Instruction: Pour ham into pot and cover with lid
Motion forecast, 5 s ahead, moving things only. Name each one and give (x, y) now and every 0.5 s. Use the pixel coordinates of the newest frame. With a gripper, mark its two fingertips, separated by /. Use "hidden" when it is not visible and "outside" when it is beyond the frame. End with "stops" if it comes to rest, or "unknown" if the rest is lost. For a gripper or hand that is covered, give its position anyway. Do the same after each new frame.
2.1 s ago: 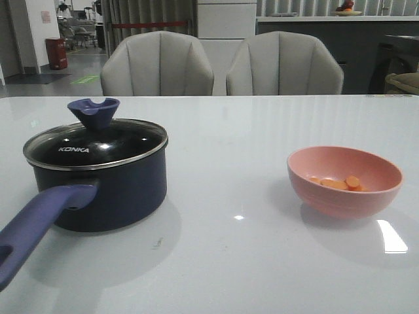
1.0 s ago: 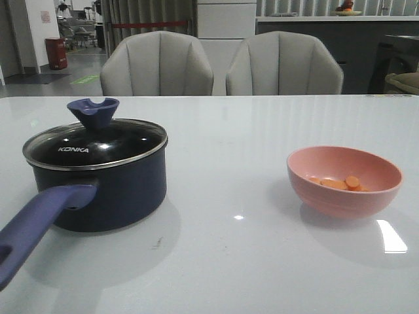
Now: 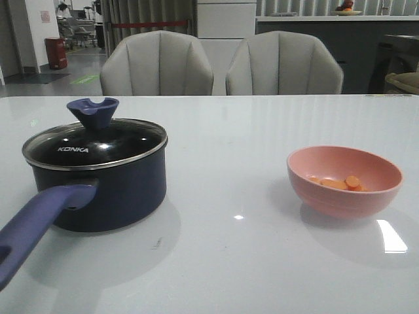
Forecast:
glass lid with blue knob: (96, 138) (96, 138) (96, 138) (96, 138) (96, 138) (96, 138) (97, 138) (82, 129) (43, 110) (11, 106) (3, 161)
left gripper: outside outside outside outside (68, 87)/(132, 87) (68, 98)/(131, 99) (68, 110)/(130, 111) (56, 108)/(112, 109) (25, 88)/(71, 88) (0, 72)/(39, 71) outside

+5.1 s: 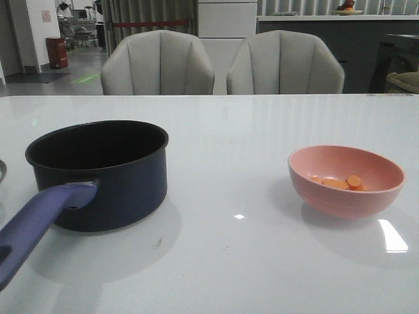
glass lid with blue knob: (1, 171) (3, 196) stops

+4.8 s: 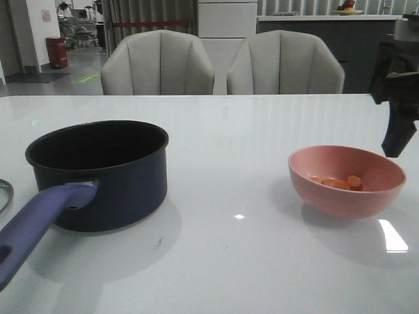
pink bowl: (346, 181) (342, 176) (312, 144) (242, 71) (145, 40) (89, 48) (77, 49) (80, 46) (113, 46) (202, 67) (341, 103)
orange ham slices: (340, 186) (339, 182) (308, 150) (234, 78) (146, 54) (94, 78) (100, 108) hidden hidden hidden hidden
right gripper: (390, 156)/(418, 157) (379, 170)/(402, 173) (344, 147)/(364, 149) (275, 68)/(294, 69) (182, 37)/(198, 39) (108, 49)/(123, 46) (106, 79)/(117, 74) (109, 77)/(119, 71) (127, 44)/(144, 44) (238, 65)/(259, 67) (371, 102)/(394, 103)

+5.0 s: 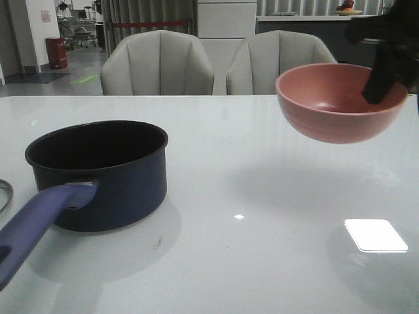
pink bowl: (341, 103) (349, 158) (352, 181) stops
right gripper: (371, 101)/(394, 102) (378, 157)/(401, 158) (380, 153)/(408, 152) (380, 118)/(412, 116) outside outside outside outside outside outside outside

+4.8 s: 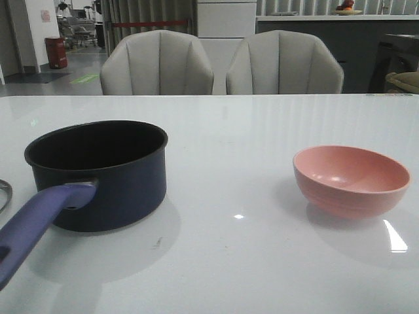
glass lid with blue knob: (3, 196) (3, 196) (3, 196) (4, 196) (5, 193) (6, 176) (9, 127) (37, 84) (97, 116) (95, 124) (94, 129)
left gripper: outside outside outside outside outside outside outside (16, 59)/(61, 62) (76, 93)/(123, 101) (74, 101)/(122, 108) (72, 107)/(121, 112)

